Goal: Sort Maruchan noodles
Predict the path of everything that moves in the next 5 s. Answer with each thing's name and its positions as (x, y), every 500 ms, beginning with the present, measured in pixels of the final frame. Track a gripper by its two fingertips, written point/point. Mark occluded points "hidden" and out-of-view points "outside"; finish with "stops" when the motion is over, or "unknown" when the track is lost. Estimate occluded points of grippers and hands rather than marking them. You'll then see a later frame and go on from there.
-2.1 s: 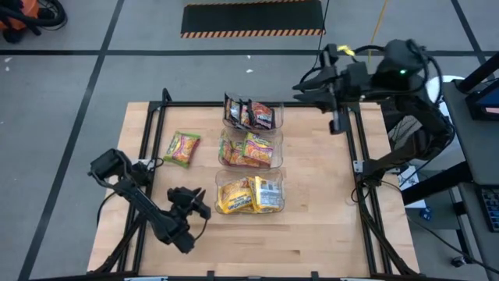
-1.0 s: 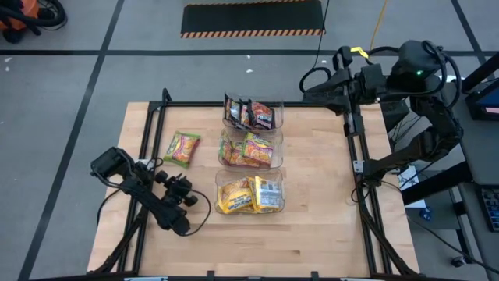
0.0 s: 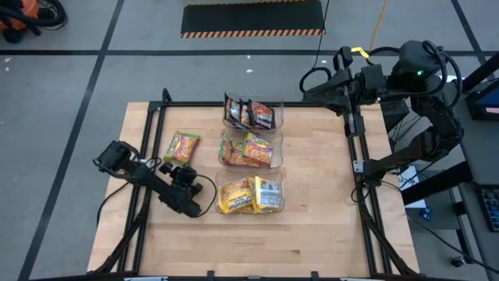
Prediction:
green and pink noodle packet: (182, 148) (182, 148) (182, 148) (182, 148) (182, 148) (182, 147) (183, 148) (186, 153) (187, 148) (191, 130) (197, 114)
robot's left gripper: (184, 163)/(188, 166) (182, 166)/(186, 168) (184, 164)/(187, 167) (183, 164)/(186, 167) (185, 165)/(185, 165) (185, 163)/(186, 163) (179, 157)/(179, 157) (174, 149)/(174, 149) (176, 140)/(176, 140) (178, 115)/(178, 115) (190, 96)/(190, 96)
robot's right gripper: (309, 99)/(308, 92) (310, 99)/(309, 92) (314, 98)/(313, 91) (316, 97)/(315, 91) (317, 97)/(315, 90) (316, 98)/(315, 91) (315, 102)/(314, 96) (327, 93)/(327, 87) (338, 95)/(338, 89) (338, 103)/(338, 98) (339, 104)/(339, 98)

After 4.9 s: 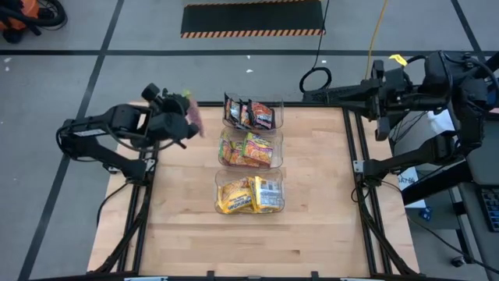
green and pink noodle packet: (193, 115) (214, 110) (238, 119) (257, 131) (266, 140) (267, 144) (267, 147) stops
robot's left gripper: (185, 98)/(185, 98) (212, 94)/(212, 94) (238, 102)/(238, 102) (258, 115)/(258, 115) (269, 129)/(269, 129) (271, 131)/(271, 131) (272, 137)/(272, 137) (266, 139)/(266, 139) (265, 136)/(266, 137) (265, 135)/(266, 136) (253, 119)/(254, 120)
robot's right gripper: (338, 104)/(338, 99) (342, 103)/(342, 98) (347, 102)/(347, 97) (353, 101)/(353, 96) (355, 101)/(355, 96) (355, 101)/(355, 96) (357, 101)/(357, 96) (361, 101)/(361, 95) (361, 101)/(361, 95) (361, 101)/(361, 95) (376, 102)/(375, 97)

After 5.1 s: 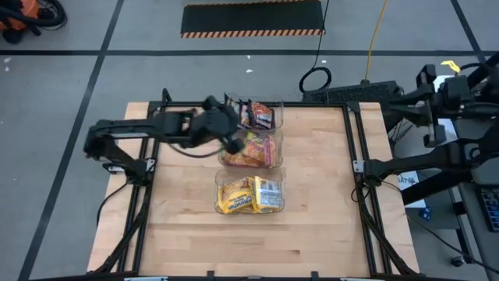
robot's left gripper: (245, 117)/(246, 119) (216, 136)/(216, 138) (191, 151)/(192, 153) (182, 165)/(183, 167) (180, 170)/(180, 172) (182, 171)/(182, 172) (185, 166)/(186, 166) (186, 163)/(187, 164) (186, 161)/(186, 162) stops
robot's right gripper: (380, 106)/(380, 101) (383, 132)/(382, 126) (382, 137)/(381, 132) (369, 147)/(367, 142) (389, 146)/(387, 141) (386, 145)/(385, 140) (377, 147)/(376, 142) (369, 151)/(368, 146) (360, 153)/(360, 149) (336, 158)/(335, 154) (325, 160)/(324, 156)

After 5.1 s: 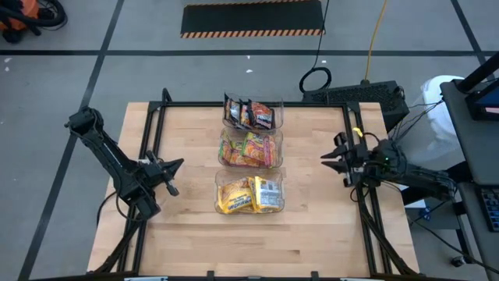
robot's left gripper: (185, 160)/(185, 160) (186, 162)/(186, 162) (185, 163)/(185, 163) (185, 172)/(185, 172) (185, 164)/(185, 165) (180, 145)/(180, 146) (174, 138)/(174, 138) (173, 138)/(173, 138) (172, 136)/(172, 137) (173, 138)/(173, 138) (175, 140)/(175, 140)

